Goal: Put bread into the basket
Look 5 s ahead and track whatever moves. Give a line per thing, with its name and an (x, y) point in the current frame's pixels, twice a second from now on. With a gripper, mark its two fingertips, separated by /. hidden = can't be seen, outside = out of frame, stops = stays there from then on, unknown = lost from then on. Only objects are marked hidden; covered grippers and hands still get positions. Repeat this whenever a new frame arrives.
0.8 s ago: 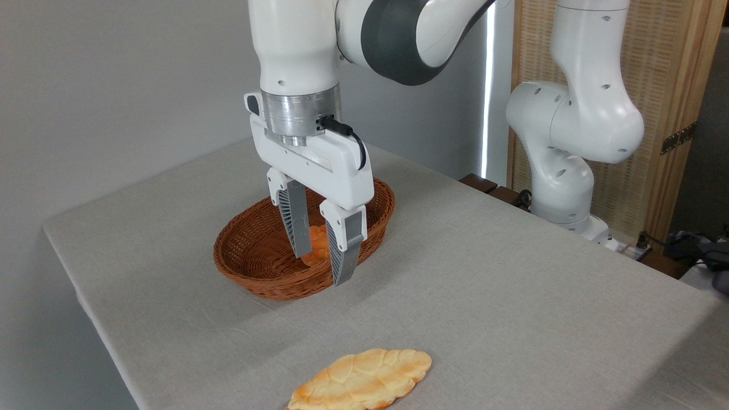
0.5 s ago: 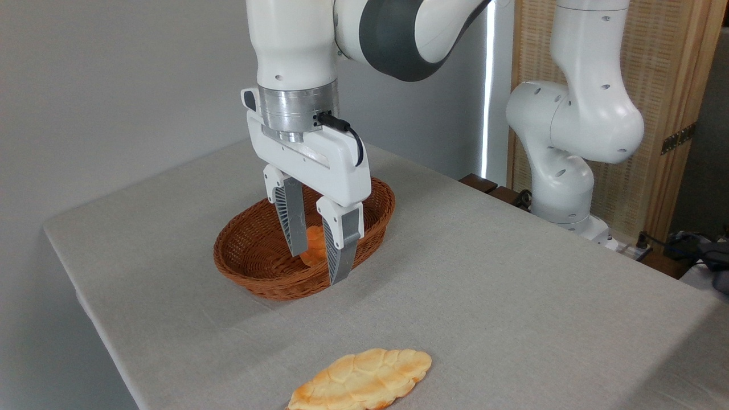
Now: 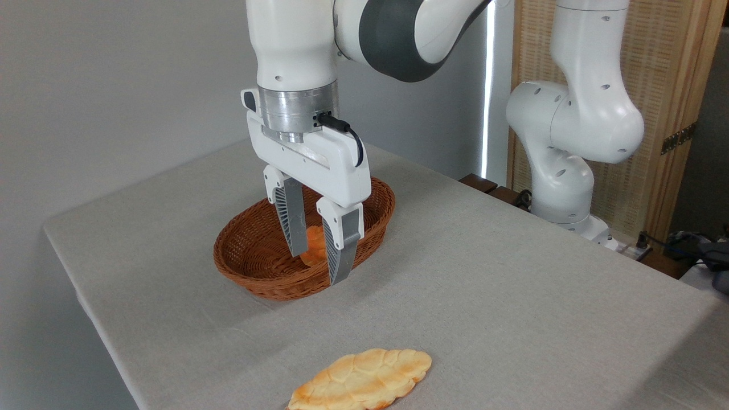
long pale bread: (361, 380) (361, 380) (361, 380) (361, 380) (361, 380) (361, 380) (362, 382) (315, 337) (276, 288) (273, 224) (286, 225)
robot gripper: (301, 253)/(337, 281) (302, 253)/(336, 283) (320, 273)/(351, 310) (341, 318)/(369, 361) (361, 351)/(385, 396) (369, 363)/(394, 408) (371, 368)/(390, 400) (327, 322)/(343, 352) (290, 274)/(304, 300) (281, 212)/(300, 233) (288, 200)/(314, 219)

